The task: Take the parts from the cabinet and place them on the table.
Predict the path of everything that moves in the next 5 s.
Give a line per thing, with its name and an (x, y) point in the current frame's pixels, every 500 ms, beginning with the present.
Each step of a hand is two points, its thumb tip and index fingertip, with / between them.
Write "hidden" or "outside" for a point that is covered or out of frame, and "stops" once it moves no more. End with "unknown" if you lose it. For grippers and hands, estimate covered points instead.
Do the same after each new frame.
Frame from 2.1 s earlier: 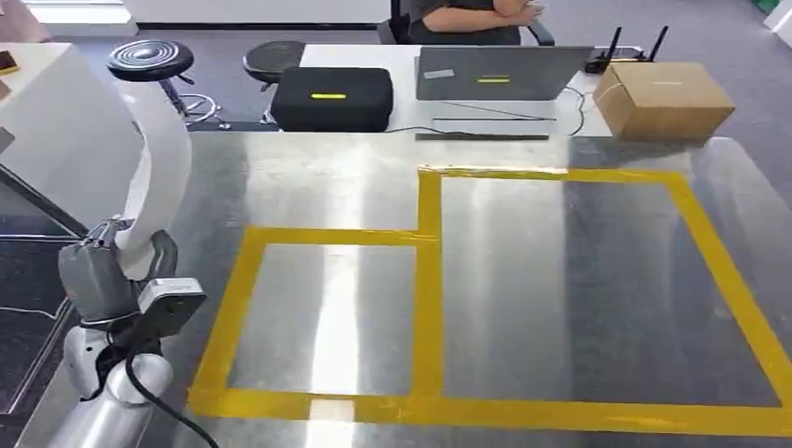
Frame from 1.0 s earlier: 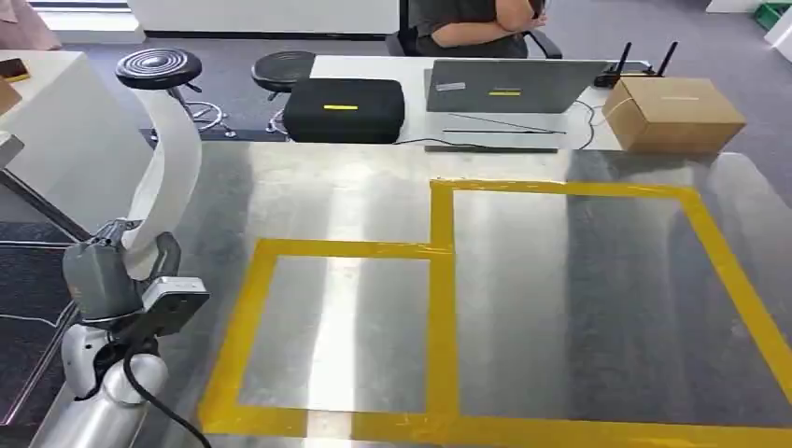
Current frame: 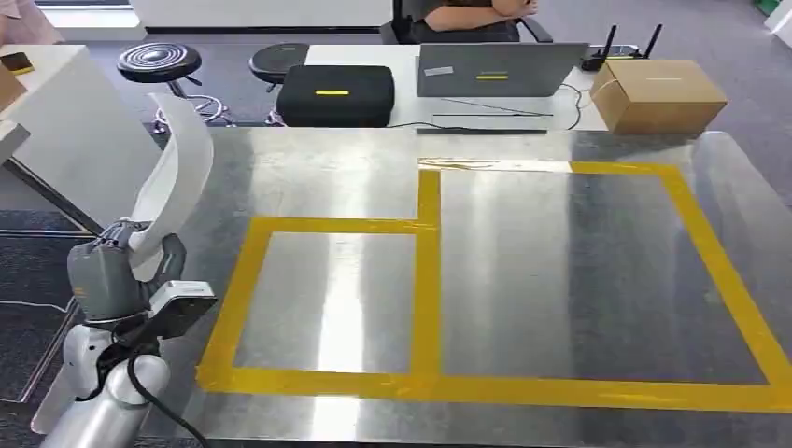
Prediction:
white curved plastic panel: (177, 183) (181, 187) (184, 191) (188, 194) (179, 207) (172, 217) (172, 222) (176, 226) (229, 256) (257, 278) (266, 313)
left robot hand: (168, 236)/(150, 224) (172, 238)/(159, 226) (177, 240)/(169, 227) (181, 241)/(178, 229) (168, 253)/(169, 242) (159, 262)/(163, 253) (159, 267)/(163, 259) (163, 270)/(166, 262) (200, 289)/(202, 272) (218, 296)/(217, 274) (229, 311)/(229, 265)

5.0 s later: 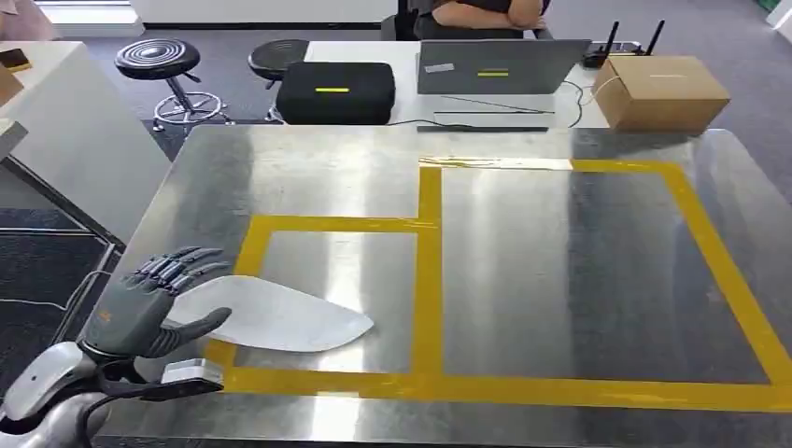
white curved plastic panel: (266, 313) (262, 328) (265, 314) (259, 303) (245, 264) (323, 218) (385, 181) (476, 162) (538, 156) (632, 170) (723, 191)
left robot hand: (229, 311)/(229, 265) (241, 327)/(235, 259) (212, 308)/(152, 230) (151, 304)/(103, 223) (130, 304)/(83, 225) (127, 293)/(78, 220) (104, 291)/(54, 222) (90, 286)/(40, 223) (85, 288)/(34, 225) (95, 297)/(38, 233) (95, 306)/(35, 244)

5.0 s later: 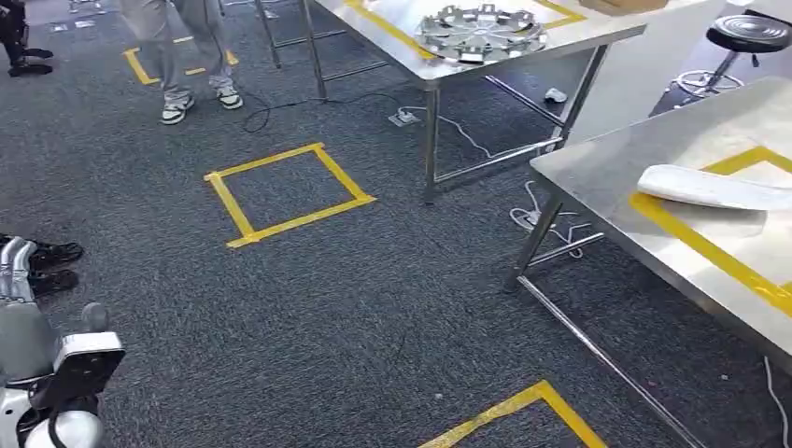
white curved plastic panel: (723, 191) (782, 233) hidden hidden hidden hidden hidden hidden hidden hidden hidden
left robot hand: (95, 306)/(35, 244) (108, 301)/(48, 238) (98, 300)/(38, 238) (111, 290)/(60, 225) (150, 268)/(113, 201) (168, 252)/(136, 190) (171, 249)/(142, 189) (174, 248)/(146, 188) (173, 249)/(145, 191) stops

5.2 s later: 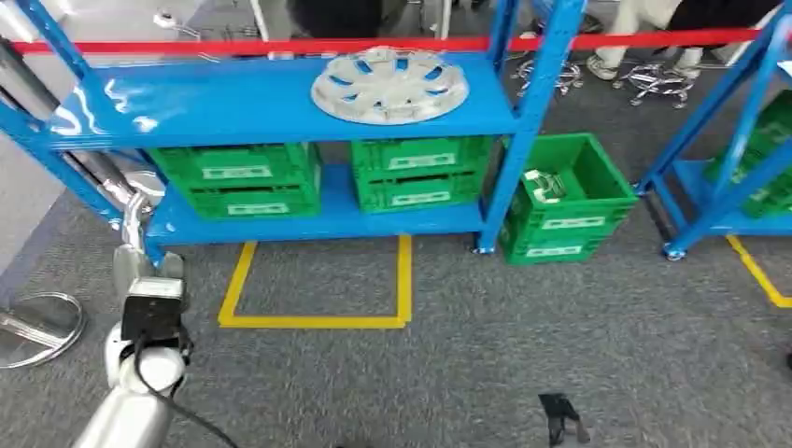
left robot hand: (172, 255)/(144, 197) (176, 254)/(146, 196) (182, 258)/(151, 205) (192, 283)/(166, 253) (201, 304)/(177, 293) (202, 306)/(178, 295) (201, 309)/(176, 299) (195, 320)/(165, 314) (189, 331)/(153, 329) (194, 330)/(153, 332) (200, 327)/(155, 333)

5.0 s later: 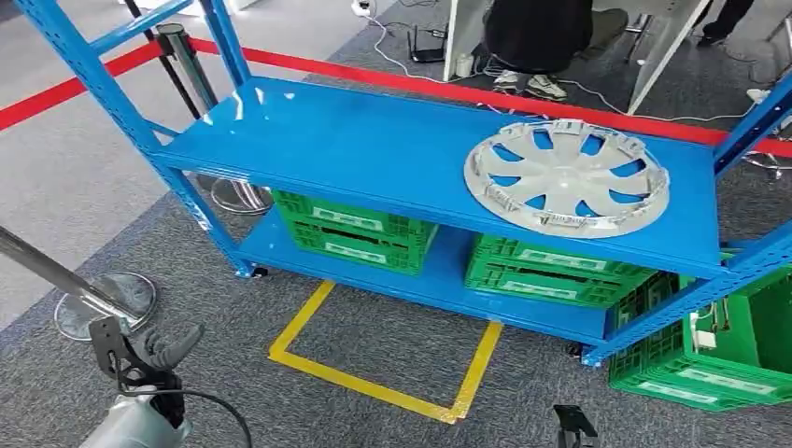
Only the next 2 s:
left robot hand: (200, 327)/(155, 333) (202, 327)/(155, 333) (201, 326)/(155, 332) (177, 319)/(124, 324) (119, 303)/(47, 304)

